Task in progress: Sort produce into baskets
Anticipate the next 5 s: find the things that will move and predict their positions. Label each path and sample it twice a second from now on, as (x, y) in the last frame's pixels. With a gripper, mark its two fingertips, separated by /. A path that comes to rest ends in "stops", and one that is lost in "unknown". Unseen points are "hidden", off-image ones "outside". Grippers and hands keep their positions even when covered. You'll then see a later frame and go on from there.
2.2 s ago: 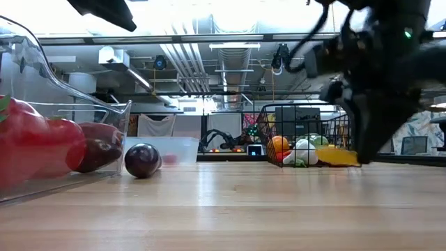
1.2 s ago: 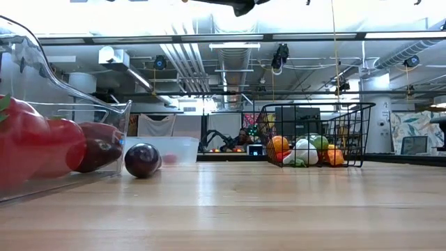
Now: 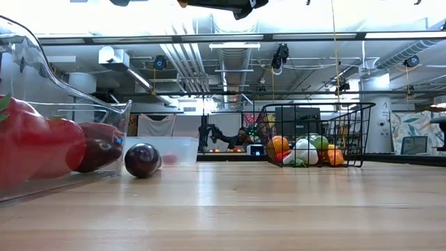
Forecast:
flat yellow produce piece: (183, 1) (177, 13) (164, 33) (153, 82) (151, 110) hidden hidden hidden hidden hidden hidden
robot's left gripper: outside outside (171, 15)/(171, 14) (160, 79)/(161, 79) (158, 103)/(158, 103) (161, 118)/(162, 119) (161, 114)/(163, 115) (156, 91)/(157, 90) (146, 46)/(146, 44) (145, 42)/(146, 41) (147, 40)/(148, 40)
robot's right gripper: outside outside/(186, 2) (211, 14)/(217, 18) (211, 14)/(217, 19) (211, 14)/(217, 20) (210, 14)/(218, 21) (210, 17)/(218, 25) (197, 34)/(208, 42) (170, 78)/(191, 85) (131, 115)/(164, 121) (128, 141)/(164, 140)

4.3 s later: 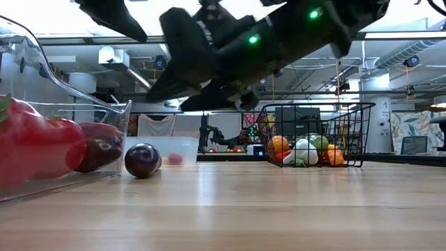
dark purple eggplant: (143, 160) (149, 160) (154, 160) (153, 160) (147, 159) (157, 160) (154, 158) (154, 155) (182, 127) (231, 90) (279, 92)
robot's left gripper: (145, 41)/(145, 40) (146, 42)/(146, 41) (147, 40)/(148, 40) (147, 41)/(148, 40) (146, 42)/(147, 41) (145, 46)/(145, 46) (145, 47)/(145, 47) (144, 50)/(145, 49) (144, 48)/(144, 48) (135, 8)/(133, 1) outside
robot's right gripper: (152, 97)/(181, 106) (127, 138)/(163, 137) (131, 156)/(167, 152) (162, 162)/(192, 152) (147, 123)/(181, 121) (137, 142)/(171, 138) (136, 164)/(170, 161) (141, 163)/(168, 161) (164, 141)/(181, 139) (212, 88)/(224, 86) (283, 75)/(293, 75)

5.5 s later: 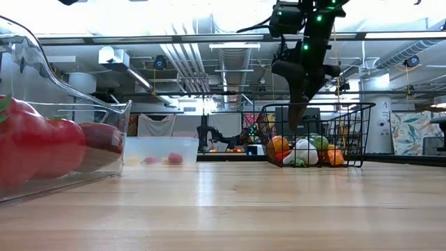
dark purple eggplant: (295, 116) (289, 145) (284, 149) stops
robot's left gripper: outside outside outside outside outside (113, 13)/(110, 7) (114, 41)/(112, 36) (119, 57)/(117, 53) (120, 72)/(117, 70) stops
robot's right gripper: (296, 104)/(305, 102) (290, 105)/(305, 104) (283, 68)/(294, 67) (243, 10)/(245, 25) (271, 8)/(269, 23) outside/(315, 5) outside/(345, 13) (362, 18)/(349, 34) (357, 63)/(347, 66) (355, 67)/(346, 72) (355, 66)/(346, 72)

